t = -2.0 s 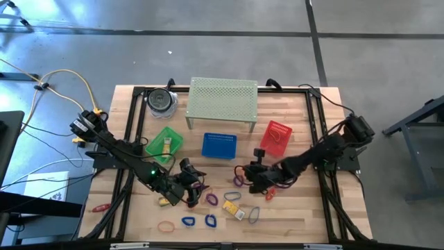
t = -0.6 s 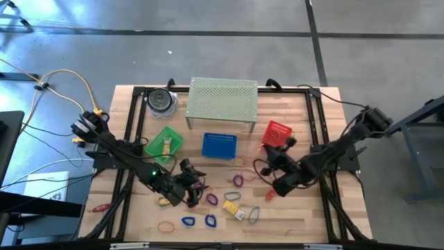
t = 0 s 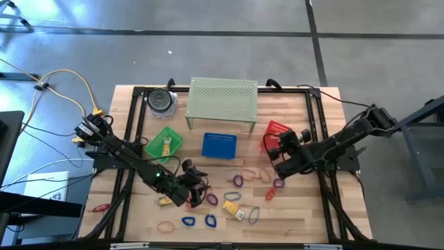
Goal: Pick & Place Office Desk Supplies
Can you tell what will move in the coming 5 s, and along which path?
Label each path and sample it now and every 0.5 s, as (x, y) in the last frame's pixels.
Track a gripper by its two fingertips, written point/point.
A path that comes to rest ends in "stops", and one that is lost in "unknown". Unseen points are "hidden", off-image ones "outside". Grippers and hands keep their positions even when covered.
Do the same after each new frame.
robot's left gripper: (208, 175)/(211, 186) (208, 177)/(211, 188) (209, 177)/(211, 188) (209, 177)/(211, 188) (209, 177)/(211, 188) (209, 177)/(211, 188) (209, 177)/(211, 188) (209, 179)/(211, 190) (210, 181)/(211, 193) (210, 181)/(211, 192) (204, 185)/(203, 197)
robot's right gripper: (279, 134)/(279, 134) (279, 132)/(279, 132) (277, 135)/(277, 135) (277, 134)/(278, 134) (274, 136)/(281, 132) (272, 136)/(280, 131) (270, 140)/(278, 134) (270, 145)/(278, 138) (270, 146)/(277, 139) (269, 147)/(276, 140) (268, 152)/(274, 144)

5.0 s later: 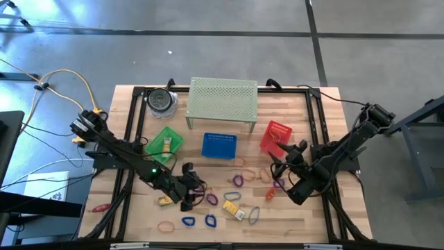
yellow glue tube: (169, 200) hidden hidden hidden hidden (169, 200) (169, 200) (169, 200) (169, 200) (172, 198) (183, 191)
robot's left gripper: (204, 185)/(203, 197) (192, 195)/(191, 207) (192, 192)/(190, 206) (193, 192)/(190, 208) (186, 193)/(185, 209) (175, 191)/(176, 207) (173, 191)/(174, 206) (172, 191)/(174, 205) (172, 194)/(174, 202) (173, 195)/(175, 202) (186, 186)/(187, 193)
robot's right gripper: (268, 152)/(274, 144) (266, 157)/(272, 149) (265, 158)/(270, 150) (264, 159)/(270, 151) (264, 160)/(270, 151) stops

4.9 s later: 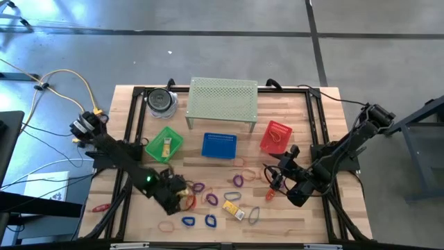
yellow glue tube: (180, 193) (196, 181) (209, 160) (218, 144) (219, 144) (218, 142) (218, 145) stops
robot's left gripper: (182, 189)/(184, 197) (198, 178)/(199, 186) (211, 153)/(211, 162) (220, 142)/(220, 150) (220, 139)/(221, 147) (219, 136)/(221, 144) (219, 136)/(221, 146) (217, 140)/(218, 150) (196, 160)/(198, 170) (189, 179)/(188, 190) (185, 183)/(184, 194)
robot's right gripper: (263, 163)/(268, 154) (263, 163)/(268, 154) (263, 164)/(268, 155) (263, 164)/(268, 155) (263, 164)/(268, 155) (263, 164)/(268, 155) (263, 164)/(268, 155) (263, 164)/(268, 155) (260, 165)/(266, 157) (256, 167)/(261, 158) (253, 169)/(258, 160)

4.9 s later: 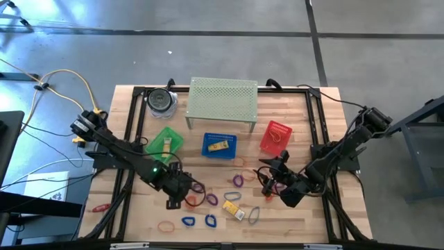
robot's left gripper: (185, 183)/(185, 194) (187, 185)/(187, 196) (192, 188)/(191, 199) (193, 182)/(196, 192) (195, 177)/(199, 186) (196, 178)/(199, 188) (195, 179)/(196, 187) (194, 184)/(194, 184) (195, 183)/(195, 184) (201, 185)/(201, 185) (206, 183)/(206, 183)

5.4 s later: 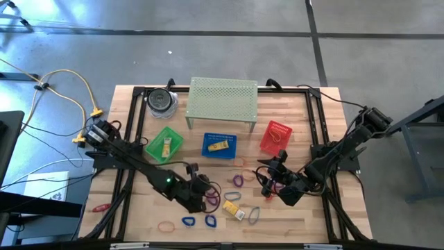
robot's left gripper: (211, 186)/(211, 187) (211, 187)/(211, 187) (209, 188)/(209, 188) (204, 185)/(204, 185) (203, 184)/(203, 185) (202, 182)/(204, 187) (193, 169)/(195, 175) (168, 151)/(173, 155) (161, 142)/(166, 145) stops

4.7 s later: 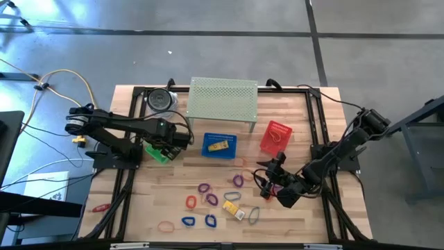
robot's left gripper: (155, 141)/(163, 147) (163, 142)/(171, 148) (160, 145)/(169, 149) (165, 144)/(173, 147) (160, 145)/(168, 148) stops

